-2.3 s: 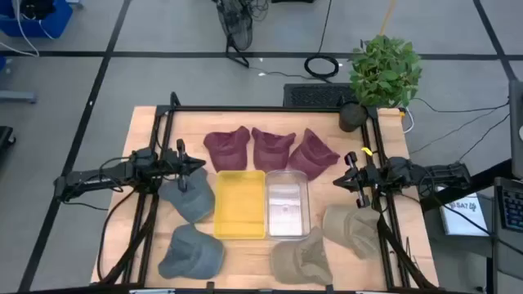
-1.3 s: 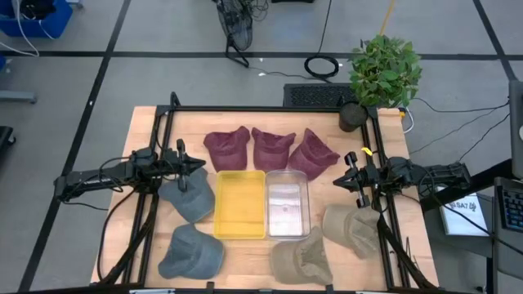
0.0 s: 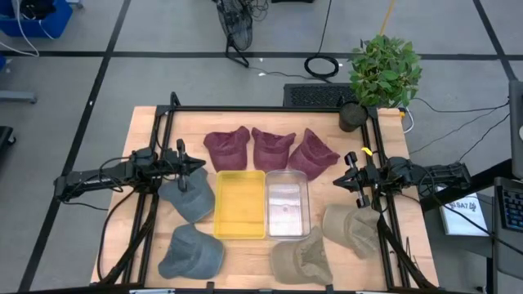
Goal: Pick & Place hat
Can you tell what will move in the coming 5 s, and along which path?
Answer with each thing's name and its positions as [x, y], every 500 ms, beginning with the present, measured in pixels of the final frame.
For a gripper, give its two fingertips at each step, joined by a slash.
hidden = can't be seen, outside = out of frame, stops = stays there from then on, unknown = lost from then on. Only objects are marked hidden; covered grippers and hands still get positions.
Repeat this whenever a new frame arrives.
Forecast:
robot's right gripper: [331, 184]/[331, 184] [331, 184]/[331, 184] [331, 184]/[331, 184] [331, 184]/[331, 184] [331, 184]/[331, 184] [331, 184]/[331, 184] [331, 184]/[331, 184] [332, 183]/[332, 183] [340, 165]/[340, 165] [333, 134]/[333, 134] [324, 139]/[327, 130]

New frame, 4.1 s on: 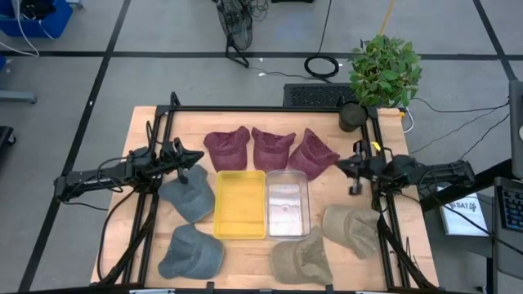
maroon cap: [313, 155] [313, 155] [313, 155] [313, 155] [313, 155] [313, 155] [312, 156] [311, 152] [303, 133] [291, 167] [285, 187]
robot's right gripper: [336, 155]/[336, 155] [329, 131]/[330, 130] [322, 144]/[324, 134] [322, 152]/[322, 142] [317, 157]/[318, 148] [317, 160]/[318, 150] [318, 160]/[319, 151] [319, 153]/[319, 152] [316, 133]/[316, 133] [304, 157]/[304, 157] [297, 200]/[297, 200]

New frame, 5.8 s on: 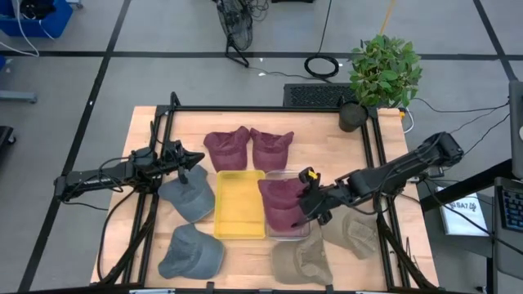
robot's right gripper: [296, 196]/[296, 196] [297, 190]/[297, 190] [299, 194]/[299, 194] [295, 196]/[295, 196] [297, 199]/[297, 199] [300, 206]/[299, 203] [298, 195]/[297, 189] [308, 178]/[308, 177] [324, 178]/[324, 178] [333, 170]/[333, 170] [328, 169]/[328, 169]

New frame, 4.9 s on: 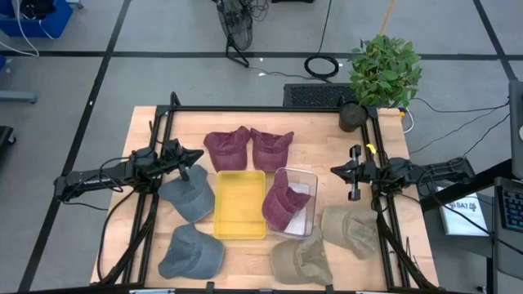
maroon cap: [227, 149] [227, 149] [227, 149] [227, 149] [227, 149] [226, 149] [222, 133] [247, 132] [264, 146] [284, 164] [288, 194]
robot's left gripper: [204, 151]/[205, 151] [200, 136]/[201, 137] [212, 113]/[213, 114] [222, 127]/[228, 138] [228, 139]/[232, 150] [230, 141]/[233, 151] [226, 130]/[226, 130] [242, 129]/[242, 129] [256, 141]/[256, 141] [283, 162]/[283, 162] [286, 194]/[286, 194]

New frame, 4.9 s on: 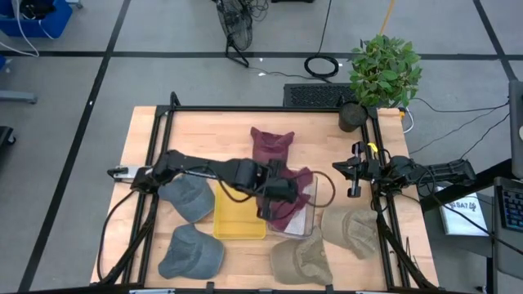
robot's left gripper: [284, 189]/[284, 189] [290, 200]/[290, 200] [290, 198]/[290, 199] [292, 192]/[290, 203] [318, 193]/[316, 205] [312, 193]/[312, 194] [305, 196]/[305, 196] [306, 197]/[306, 198] [307, 187]/[306, 194] [248, 143]/[248, 144] [213, 127]/[213, 128]

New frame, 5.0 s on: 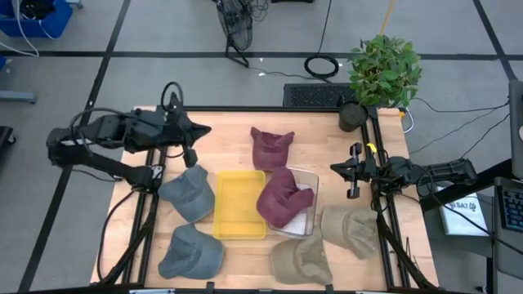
robot's left gripper: [213, 127]/[213, 128] [220, 143]/[220, 143] [209, 144]/[209, 144] [207, 141]/[207, 142] [207, 141]/[207, 142] [206, 139]/[207, 140] [207, 141]/[208, 142] stops
robot's right gripper: [328, 167]/[328, 167] [328, 167]/[328, 167] [328, 167]/[328, 167] [328, 168]/[328, 168] [327, 166]/[327, 166] [320, 151]/[320, 151] [288, 135]/[288, 135] [267, 133]/[268, 127] [268, 143]/[270, 134] [269, 146]/[270, 137] [268, 147]/[268, 138]

